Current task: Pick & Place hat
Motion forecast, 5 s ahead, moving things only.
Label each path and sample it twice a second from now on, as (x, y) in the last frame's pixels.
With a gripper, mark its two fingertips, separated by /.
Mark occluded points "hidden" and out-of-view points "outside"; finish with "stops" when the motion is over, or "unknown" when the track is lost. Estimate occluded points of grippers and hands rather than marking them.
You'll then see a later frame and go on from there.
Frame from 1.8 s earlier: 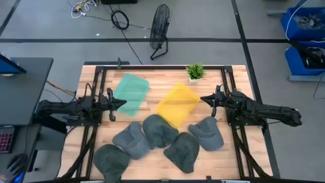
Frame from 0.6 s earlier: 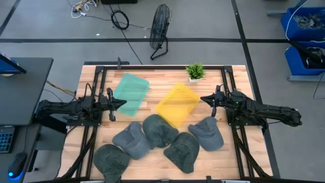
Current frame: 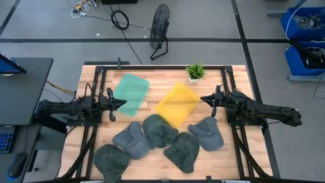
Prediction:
robot's left gripper: (126, 101)/(127, 101) (126, 101)/(126, 101) (126, 101)/(126, 101) (125, 99)/(125, 99) (124, 99)/(124, 99) (121, 97)/(121, 99) (119, 93)/(119, 99) (118, 93)/(118, 99) (120, 86)/(122, 93) (130, 86)/(132, 93) (132, 88)/(134, 94)
robot's right gripper: (200, 98)/(200, 98) (200, 98)/(200, 98) (200, 98)/(200, 98) (200, 98)/(200, 98) (200, 99)/(200, 99) (201, 94)/(202, 93) (206, 94)/(206, 94) (203, 98)/(202, 94) (198, 131)/(196, 127) (198, 133)/(197, 128) (201, 129)/(201, 125)

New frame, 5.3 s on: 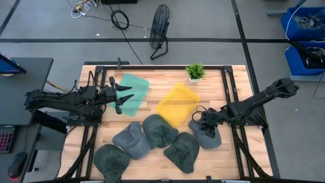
blue-grey cap: (206, 132) (202, 129) (187, 98) (183, 95) (175, 103) (178, 105) (178, 106) stops
blue-grey cap: (133, 141) (133, 141) (133, 141) (133, 141) (133, 141) (133, 141) (133, 141) (133, 141) (133, 141) (134, 141) (138, 137)
robot's left gripper: (132, 88)/(134, 94) (132, 87)/(134, 94) (132, 87)/(134, 94) (132, 87)/(134, 94) (132, 87)/(134, 94) (132, 87)/(134, 94) (132, 87)/(134, 94) (133, 96)/(133, 103) (133, 125)/(134, 130) (129, 142)/(131, 147) (135, 147)/(135, 147)
robot's right gripper: (202, 129)/(202, 125) (199, 130)/(199, 130) (194, 92)/(194, 91) (180, 99)/(180, 99) (180, 100)/(180, 100) (183, 99)/(183, 99) (179, 102)/(180, 100) (175, 99)/(175, 94) (172, 98)/(173, 94) (170, 97)/(170, 93) (170, 101)/(170, 97)

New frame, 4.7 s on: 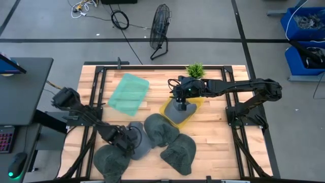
blue-grey cap: (136, 140) (140, 135) (149, 126) (153, 119) (153, 117) (154, 117) (165, 109) (177, 100) (184, 96) (182, 100) (183, 100)
robot's left gripper: (130, 142)/(132, 146) (135, 142)/(135, 143) (145, 124)/(144, 125) (151, 116)/(151, 117) (151, 117)/(151, 118) (154, 116)/(154, 117) (154, 114)/(154, 116) (150, 110)/(151, 114) (133, 97)/(135, 100) stops
robot's right gripper: (170, 97)/(170, 93) (170, 106)/(169, 101) (165, 126)/(161, 121) (155, 120)/(153, 115) (155, 115)/(154, 110) (158, 120)/(157, 115) (160, 116)/(159, 116) (168, 106)/(168, 106) (187, 98)/(187, 98) (186, 104)/(186, 104) (185, 103)/(187, 99)

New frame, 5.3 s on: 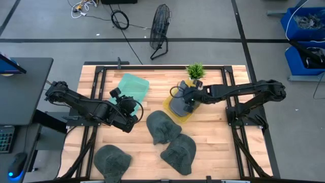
dark green cap: (112, 163) (112, 163) (112, 163) (112, 163) (112, 163) (112, 163) (112, 163) (111, 163) (112, 161) (114, 157) (119, 125)
robot's left gripper: (133, 97)/(135, 101) (133, 97)/(135, 101) (132, 97)/(135, 100) (134, 101)/(135, 104) (124, 107)/(126, 111) (124, 137)/(128, 142) (110, 163)/(115, 166) (107, 166)/(112, 169) (103, 163)/(108, 165) (110, 158)/(110, 158) (116, 123)/(116, 123)
robot's right gripper: (183, 96)/(185, 91) (180, 86)/(180, 85) (187, 91)/(187, 91) (186, 90)/(187, 90) (182, 99)/(183, 97) (169, 96)/(169, 93) stops

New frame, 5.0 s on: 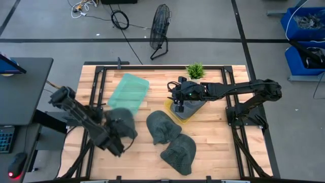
dark green cap: (119, 125) (123, 96) (128, 94) (130, 95) (130, 96) (130, 97) (130, 98) stops
dark green cap: (162, 127) (162, 127) (162, 127) (162, 127) (162, 127) (162, 127) (162, 127) (162, 127) (161, 126) (154, 123) (152, 120)
robot's left gripper: (116, 123)/(116, 123) (121, 95)/(121, 95) (128, 89)/(128, 90) (130, 94)/(130, 94) (132, 94)/(132, 95) (130, 97)/(130, 97) (131, 96)/(131, 99) (136, 97)/(137, 101) (143, 103)/(145, 107) (147, 109)/(149, 113) (151, 110)/(153, 114)
robot's right gripper: (168, 97)/(169, 91) (168, 97)/(169, 91) (168, 97)/(169, 91) (168, 97)/(169, 91) (168, 97)/(169, 91) (168, 97)/(169, 92) (169, 116)/(168, 111) (165, 124)/(164, 118) (164, 124)/(163, 120) (156, 117)/(156, 117) (155, 114)/(155, 114)

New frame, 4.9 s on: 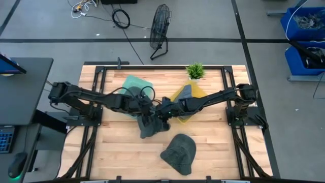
dark green cap: (152, 121) (152, 115) (150, 114) (148, 114) (143, 106) (135, 102) (130, 99) (133, 100) (136, 101) stops
teal plastic basket: (132, 97) (132, 97) (132, 97) (132, 97) (132, 97) (132, 97) (132, 97) (134, 99) (137, 99) stops
robot's left gripper: (151, 110)/(153, 113) (151, 109)/(152, 113) (149, 108)/(150, 111) (149, 110)/(149, 110) (142, 101)/(142, 101) (129, 92)/(129, 92) (133, 89)/(133, 89) (137, 95)/(137, 95) (142, 96)/(142, 96) (141, 97)/(142, 101) (126, 92)/(128, 95)
robot's right gripper: (155, 115)/(155, 115) (155, 110)/(155, 109) (153, 110)/(153, 110) (153, 112)/(153, 111) (160, 105)/(160, 101) (170, 100)/(171, 97) (169, 100)/(170, 98) (169, 100)/(170, 98) (169, 101)/(170, 99) (158, 107)/(158, 107) (148, 109)/(148, 109)

